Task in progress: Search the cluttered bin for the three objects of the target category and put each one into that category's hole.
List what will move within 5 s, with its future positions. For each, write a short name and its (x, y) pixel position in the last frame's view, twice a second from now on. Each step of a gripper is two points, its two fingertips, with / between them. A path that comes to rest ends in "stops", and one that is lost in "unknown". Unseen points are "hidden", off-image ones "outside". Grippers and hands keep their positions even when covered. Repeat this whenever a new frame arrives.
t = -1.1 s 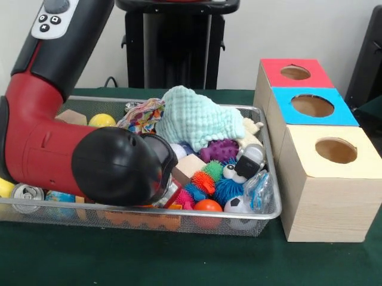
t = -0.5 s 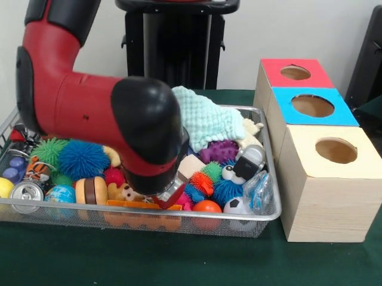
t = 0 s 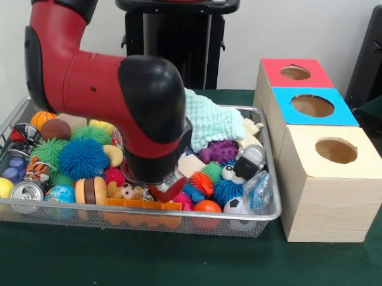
gripper: (153, 204)/(153, 204) (168, 173)/(168, 173) (204, 124)/(204, 124) (263, 109)/(263, 109) (267, 148)/(267, 148) (255, 173)/(233, 160) (221, 177)/(201, 163) (220, 179)/(200, 166) (229, 181)/(209, 167) (243, 180)/(222, 167) (249, 184)/(227, 171)

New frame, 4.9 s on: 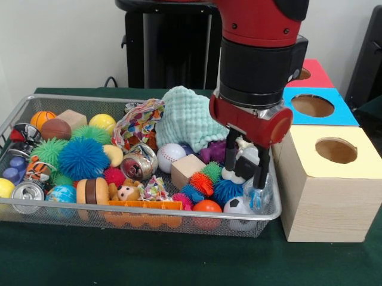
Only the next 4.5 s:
crushed clear plastic bottle with blue label: (258, 192) (258, 192) (258, 192) (260, 193) (259, 192) (258, 192) (258, 192) (258, 192) (258, 192) (253, 186)
silver and black toy: (249, 161) (249, 161) (249, 161) (249, 161) (249, 161) (249, 161) (249, 161) (249, 161) (249, 161) (238, 159)
gripper: (249, 182)/(227, 169) (250, 193)/(228, 180) (251, 204)/(229, 190) (256, 217)/(233, 203) (286, 213)/(262, 199) (316, 188)/(291, 176) (312, 183)/(286, 170) (297, 188)/(272, 174) (282, 199)/(259, 185) (272, 214)/(251, 199)

